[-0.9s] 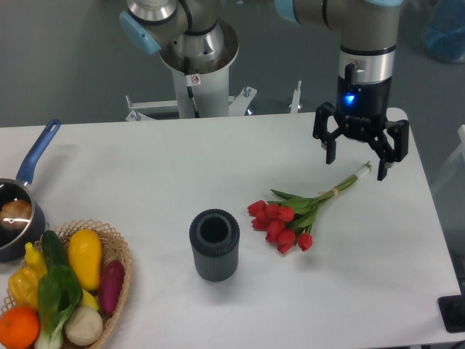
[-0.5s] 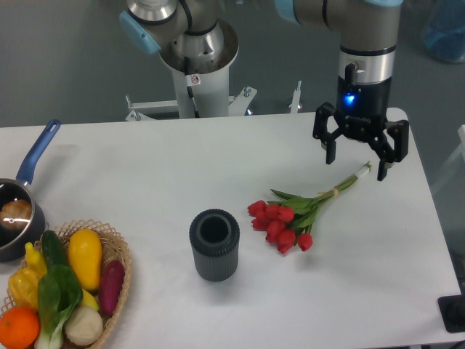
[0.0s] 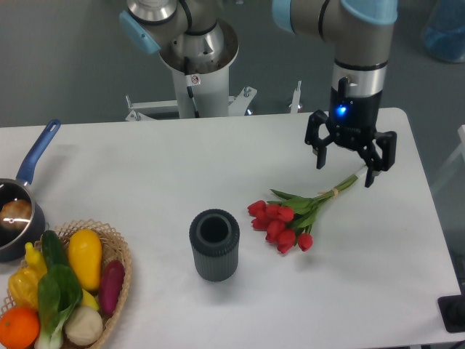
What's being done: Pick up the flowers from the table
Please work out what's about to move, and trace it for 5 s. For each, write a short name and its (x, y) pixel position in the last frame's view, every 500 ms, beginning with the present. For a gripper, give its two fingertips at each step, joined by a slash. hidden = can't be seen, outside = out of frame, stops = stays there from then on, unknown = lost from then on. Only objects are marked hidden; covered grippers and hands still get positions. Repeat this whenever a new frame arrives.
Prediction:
gripper: (367, 184)/(323, 168) (342, 189)/(303, 171) (343, 191)/(306, 172) (350, 195)/(318, 172) (350, 197)/(324, 170) (352, 200)/(324, 175) (345, 204)/(318, 178) (342, 209)/(316, 184) (342, 209)/(316, 183) (341, 207)/(316, 182) (336, 204)/(315, 183)

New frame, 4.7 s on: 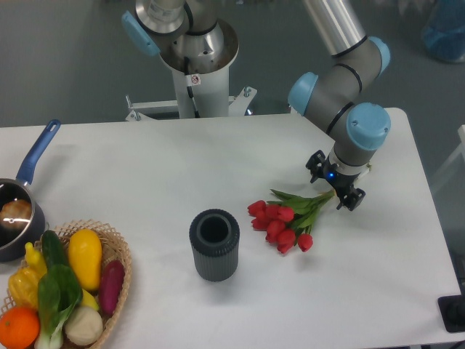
bouquet of red tulips: (298, 214) (298, 214) (298, 214) (298, 214) (296, 214) (298, 217) (300, 220) (302, 224) (306, 228) (310, 233) (307, 216)
gripper: (338, 205)/(314, 181) (338, 204)/(317, 183) (335, 201)/(318, 184) (333, 199)/(319, 186) (330, 197)/(322, 189) (333, 196)/(326, 189) (335, 197)/(328, 190) (338, 199)/(332, 193) (339, 197)/(334, 193) (345, 208)/(339, 203) (362, 218)/(354, 214)

